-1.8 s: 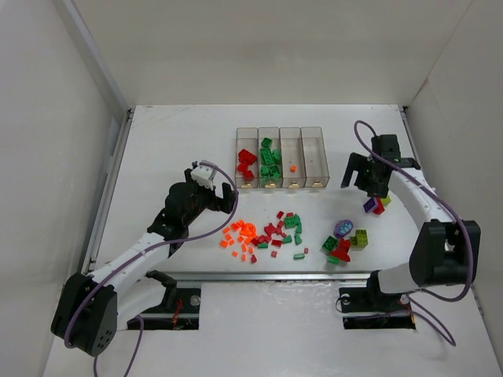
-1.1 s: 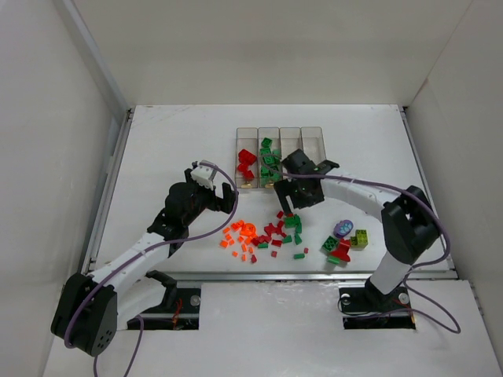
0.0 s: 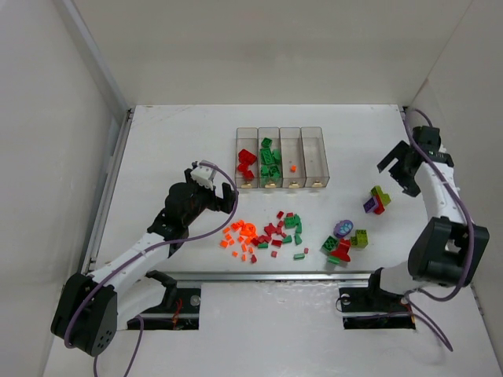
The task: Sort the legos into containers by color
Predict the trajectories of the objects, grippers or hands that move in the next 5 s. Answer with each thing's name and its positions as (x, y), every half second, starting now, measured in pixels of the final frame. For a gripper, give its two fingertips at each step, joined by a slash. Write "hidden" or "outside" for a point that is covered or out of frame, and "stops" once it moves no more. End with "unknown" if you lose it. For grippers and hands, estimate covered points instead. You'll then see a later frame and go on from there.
lime green stepped brick: (381, 196) (381, 196) (380, 196) (380, 196) (375, 191) (325, 171) (300, 172) (309, 178) (318, 183) (296, 165) (293, 172)
purple brick: (370, 205) (370, 205) (367, 202) (364, 200) (359, 195) (307, 178) (283, 181) hidden hidden hidden hidden
red curved brick: (378, 206) (378, 206) (375, 204) (371, 201) (366, 197) (316, 180) (291, 181) (287, 182) (283, 183) (265, 179) (256, 194)
robot's left gripper: (212, 181)/(238, 191) (212, 180)/(238, 191) (212, 180)/(237, 191) (212, 180)/(237, 190) (217, 179)/(240, 195) (261, 153)/(270, 184) (281, 168)/(283, 195) (283, 176)/(284, 186) (280, 176)/(281, 185) (258, 169)/(262, 178) (246, 179)/(250, 187)
robot's right gripper: (383, 172)/(403, 190) (375, 177)/(397, 184) (367, 189)/(385, 192) (374, 191)/(380, 192) (371, 185)/(377, 185) (312, 160)/(318, 160) (289, 161)/(295, 161) (286, 162)/(292, 162) (326, 177)/(332, 179) (291, 156)/(296, 157) (276, 154)/(281, 155)

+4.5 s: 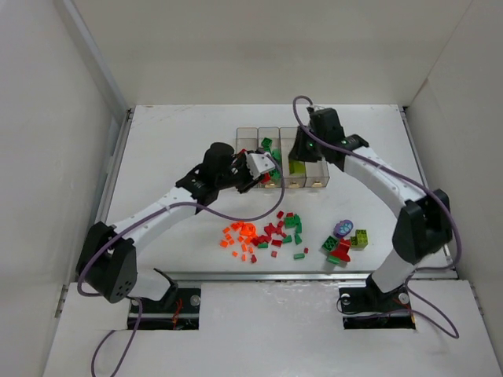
lime green stepped brick: (296, 165) (293, 171) (296, 184) (318, 216) (325, 214) stops
red curved brick: (265, 178) (256, 194) (252, 203) (264, 187) (269, 186) hidden hidden hidden (302, 194) hidden hidden
robot's left gripper: (258, 169)/(262, 178) (246, 179)/(250, 187) (246, 193)/(249, 202) (259, 179)/(262, 188) (267, 179)/(269, 188) (278, 179)/(278, 189) (279, 184)/(277, 194) (278, 184)/(276, 194) (279, 187)/(277, 197) (274, 181)/(273, 191) (259, 165)/(264, 174)
robot's right gripper: (291, 156)/(296, 157) (276, 154)/(281, 155) (292, 173)/(298, 173) (307, 208)/(319, 208) (293, 192)/(311, 183) (279, 196)/(289, 177) (271, 197)/(280, 173) (272, 198)/(278, 179) (276, 201)/(283, 183) (302, 192)/(314, 179) (246, 152)/(257, 140)

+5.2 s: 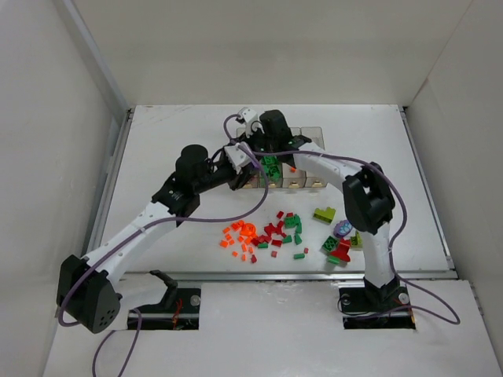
purple brick: hidden (254, 163) (271, 154) (309, 151) (315, 172) stops
wide red sloped brick: (340, 254) (340, 254) (340, 254) (340, 254) (340, 254) (340, 254) (340, 254) (339, 262) (338, 272) stops
small red brick: (344, 244) (344, 244) (344, 244) (344, 244) (344, 244) (344, 244) (344, 244) (342, 252) (340, 261) stops
flat green brick: (333, 259) (333, 259) (333, 259) (333, 259) (333, 259) (333, 259) (333, 259) (334, 269) (334, 280) stops
robot's left gripper: (254, 160)/(259, 168) (252, 159)/(257, 167) (270, 148)/(275, 155) (311, 147)/(315, 153) (313, 148)/(325, 168) (286, 125)/(302, 150) (237, 149)/(260, 165) (238, 156)/(261, 174) stops
robot's right gripper: (235, 159)/(245, 149) (234, 163)/(249, 149) (279, 123)/(301, 116) (329, 145)/(356, 144) (341, 149)/(370, 150) (355, 151)/(387, 153) (325, 204)/(350, 208) (323, 236)/(344, 243) (319, 239)/(345, 246) (317, 254)/(345, 257) (316, 259)/(344, 262)

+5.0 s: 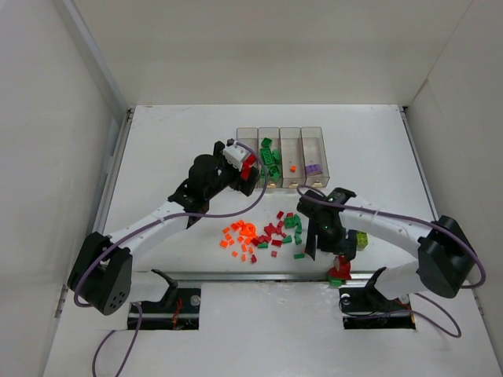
wide red sloped brick: (339, 273) (338, 272) (338, 272) (338, 272) (338, 272) (338, 272) (338, 272) (338, 272) (339, 272) (338, 266) (325, 239)
flat green brick: (335, 282) (334, 280) (334, 280) (334, 280) (334, 280) (334, 280) (334, 280) (334, 280) (335, 280) (333, 274) (325, 246)
robot's right gripper: (316, 259)/(344, 262) (317, 247)/(344, 259) (325, 253)/(352, 265) (329, 241)/(352, 261) (329, 245)/(352, 263) (332, 240)/(353, 260) (334, 246)/(347, 272) (334, 250)/(345, 272) (336, 255)/(343, 269) (337, 256)/(341, 265) (324, 227)/(330, 237)

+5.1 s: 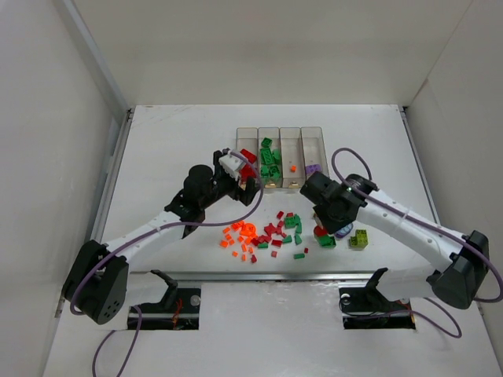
wide red sloped brick: (321, 231) hidden hidden (259, 162) (257, 163) (255, 164) (253, 166) (258, 170) (259, 170) (256, 171) (255, 172)
small red brick: hidden hidden hidden (269, 163) (267, 164) (265, 166) (263, 167) (266, 169) (266, 169) (264, 171) (263, 172)
robot's left gripper: (239, 166)/(261, 184) (253, 160)/(270, 183) (263, 164)/(271, 195) (259, 156)/(266, 184) (257, 155)/(263, 182) (255, 152)/(261, 181) (257, 156)/(261, 187) (258, 163)/(261, 185) (259, 160)/(262, 189) (260, 164)/(262, 185) (262, 166)/(263, 187)
robot's right gripper: (322, 216)/(328, 226) (312, 184)/(322, 189) (274, 164)/(284, 161) (262, 170)/(270, 166) (259, 174)/(268, 169) (258, 176)/(266, 172) (259, 177)/(268, 173) (261, 181)/(269, 177) stops

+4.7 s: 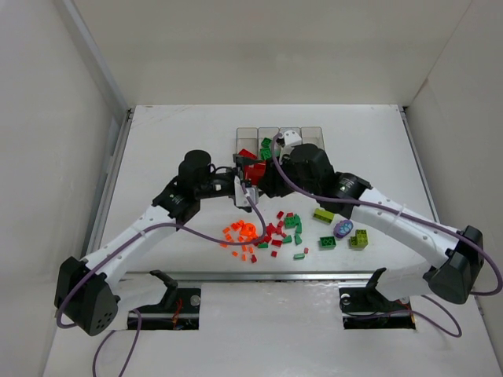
wide red sloped brick: (255, 172) (255, 172) (257, 173) (263, 173) (272, 174) (280, 175) (280, 174) (281, 173) (280, 163) hidden hidden
small red brick: (263, 172) (263, 172) (265, 173) (268, 174) hidden hidden hidden (294, 191) (312, 204) hidden hidden
robot's left gripper: (262, 161)/(264, 190) (262, 169)/(262, 187) (260, 172)/(261, 183) (260, 171)/(263, 181) (276, 173)/(278, 182) (281, 176)/(282, 186) (282, 174)/(283, 184) (280, 172)/(282, 182) (279, 164)/(283, 171) (256, 149)/(263, 153) (241, 153)/(263, 163)
robot's right gripper: (258, 183)/(267, 179) (257, 183)/(266, 179) (257, 182)/(266, 179) (269, 179)/(295, 171) (276, 197)/(299, 185) (272, 194)/(295, 184) (274, 191)/(289, 185) (286, 204)/(301, 200) (305, 212)/(321, 212) (310, 189)/(328, 191) (299, 167)/(315, 165)

